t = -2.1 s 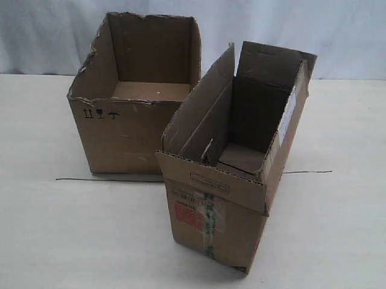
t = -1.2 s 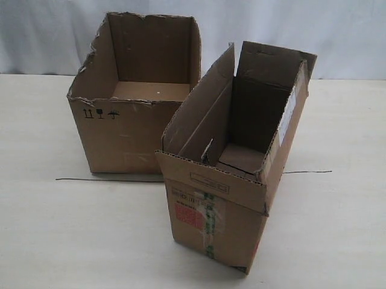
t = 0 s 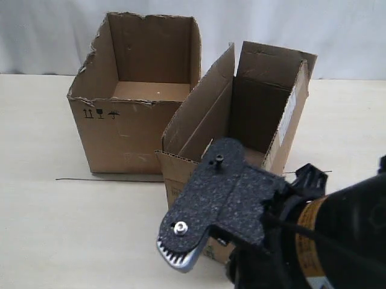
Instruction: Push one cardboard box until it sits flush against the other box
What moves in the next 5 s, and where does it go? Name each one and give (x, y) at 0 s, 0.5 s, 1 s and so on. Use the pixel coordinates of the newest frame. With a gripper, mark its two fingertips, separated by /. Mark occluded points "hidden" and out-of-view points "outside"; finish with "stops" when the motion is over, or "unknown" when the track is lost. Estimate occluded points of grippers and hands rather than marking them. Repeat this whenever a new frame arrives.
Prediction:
narrow cardboard box with green tape: (234, 158) (236, 155) (238, 153) (239, 152) (239, 152) (239, 152) (242, 147) (247, 143) (256, 138) (266, 134) (268, 129)
robot's right gripper: (235, 288)/(237, 282) (203, 274)/(204, 269) (233, 234)/(234, 230) (247, 242)/(249, 237) (245, 265)/(247, 261) (243, 262)/(246, 258) (253, 227)/(255, 224) (255, 222)/(257, 219) (267, 199)/(270, 197) (277, 187)/(280, 186) (272, 198)/(275, 196)

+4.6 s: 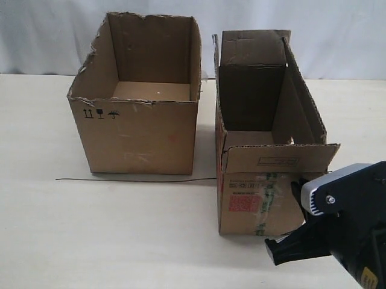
narrow cardboard box with green tape: (268, 134) (267, 128) (266, 122) (260, 112) (249, 100) (247, 97) stops
robot's right gripper: (278, 187)/(281, 185) (272, 201)/(274, 199) (258, 188)/(261, 186) (249, 168)/(251, 167) (238, 152)/(240, 151) (229, 149)/(232, 148) (222, 149)/(225, 147) (301, 96)/(304, 95) (353, 67)/(355, 68) (300, 102)/(302, 103) (271, 109)/(272, 110)

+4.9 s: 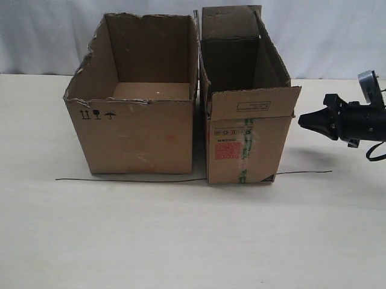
narrow cardboard box with green tape: (247, 97) (243, 96) (239, 96) stops
robot's right gripper: (274, 107)/(275, 108) (250, 115)/(250, 116) (236, 112)/(237, 113) (287, 86)/(288, 87) (327, 141)/(330, 141) (384, 141)/outside (373, 164)/(376, 164) (375, 165)/(378, 165) outside outside outside

